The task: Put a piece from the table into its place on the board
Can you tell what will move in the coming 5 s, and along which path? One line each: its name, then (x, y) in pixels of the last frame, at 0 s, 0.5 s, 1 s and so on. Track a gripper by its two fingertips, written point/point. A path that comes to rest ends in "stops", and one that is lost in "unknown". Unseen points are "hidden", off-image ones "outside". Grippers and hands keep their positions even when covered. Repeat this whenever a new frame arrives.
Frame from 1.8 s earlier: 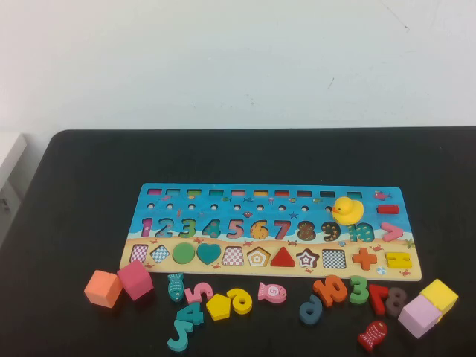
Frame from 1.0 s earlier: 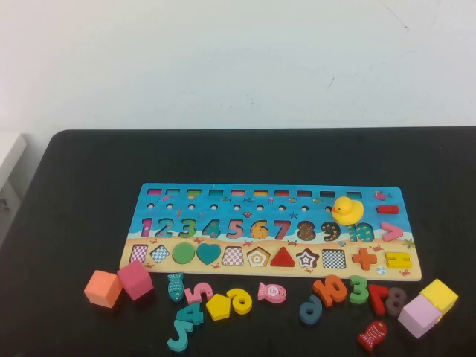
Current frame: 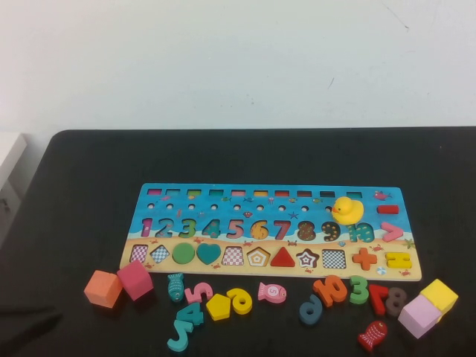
robot's left gripper: (54, 310)/(54, 310) (146, 238)/(146, 238) (208, 299)/(209, 302) (215, 304)/(229, 333) (211, 301)/(230, 326) (217, 295)/(237, 318) (212, 300)/(232, 324) (216, 302)/(226, 323) (223, 292)/(231, 324) (225, 294)/(231, 327) (211, 305)/(217, 338)

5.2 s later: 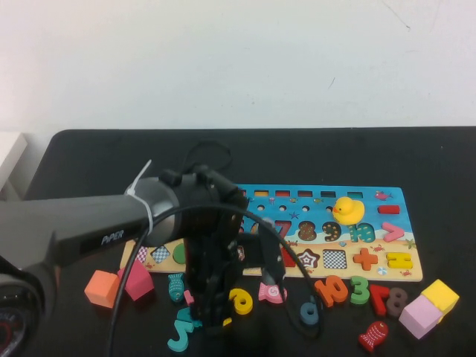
pink number five: (198, 294) (197, 294) (195, 295) (190, 299) stops
robot's left gripper: (214, 290)/(220, 323) (233, 290)/(236, 323) (228, 298)/(229, 331) (226, 283)/(229, 315) (227, 283)/(234, 314) (225, 282)/(233, 313) (224, 282)/(232, 313) (219, 291)/(225, 326) (217, 296)/(228, 330) (221, 301)/(236, 334) (221, 304)/(230, 324)

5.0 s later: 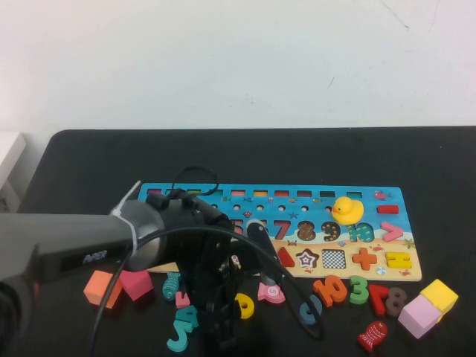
yellow pentagon piece: hidden hidden hidden hidden hidden hidden (254, 256) (254, 255) (259, 256) (264, 258) (265, 258)
robot's left gripper: (221, 304)/(230, 324) (224, 259)/(237, 277) (252, 254)/(260, 274) (263, 245)/(271, 265) (263, 245)/(272, 269) (260, 240)/(272, 270) (248, 232)/(256, 246) (239, 246)/(239, 247) (249, 253)/(249, 253) (258, 252)/(258, 252) (263, 243)/(264, 243)

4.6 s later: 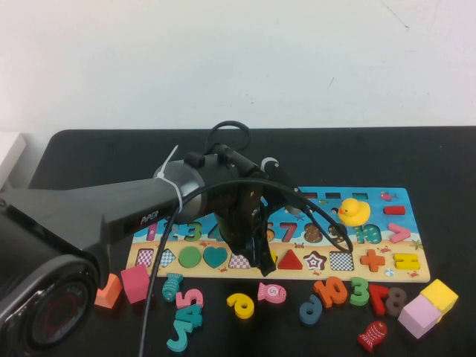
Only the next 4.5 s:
robot's left gripper: (255, 250)/(255, 250) (265, 244)/(265, 244) (272, 243)/(272, 243) (278, 242)/(278, 242) (266, 232)/(266, 232) (207, 224)/(208, 224) (103, 266)/(103, 266) (32, 328)/(33, 328) outside outside

